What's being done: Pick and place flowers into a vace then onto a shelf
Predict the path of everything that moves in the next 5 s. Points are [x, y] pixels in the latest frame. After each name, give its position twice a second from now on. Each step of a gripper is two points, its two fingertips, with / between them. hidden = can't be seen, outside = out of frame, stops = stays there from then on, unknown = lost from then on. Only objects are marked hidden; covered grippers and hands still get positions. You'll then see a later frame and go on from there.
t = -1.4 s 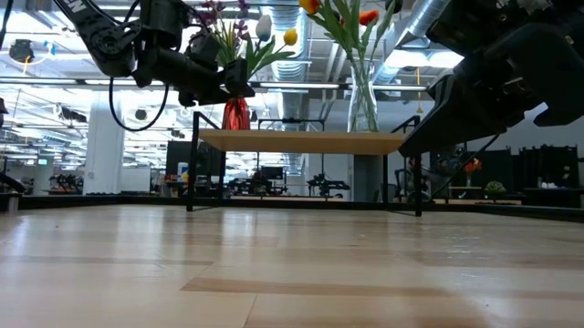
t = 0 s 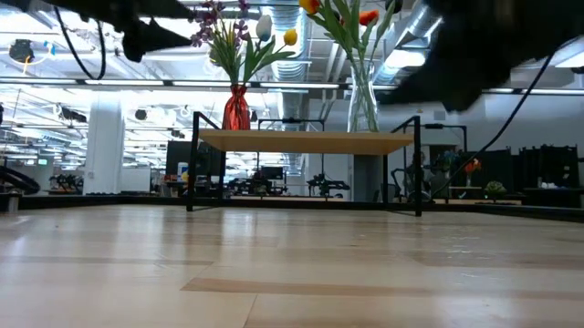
robot's left gripper: [194, 44]/[198, 23] [165, 17]/outside [134, 28]/outside [135, 55]/[95, 28] [135, 50]/[97, 26] [145, 61]/[119, 42] [143, 78]/[116, 63] stops
robot's right gripper: [376, 112]/[376, 112] outside [508, 7]/[508, 7] [511, 44]/[511, 44] [502, 63]/[502, 63] [486, 74]/[486, 74] stops

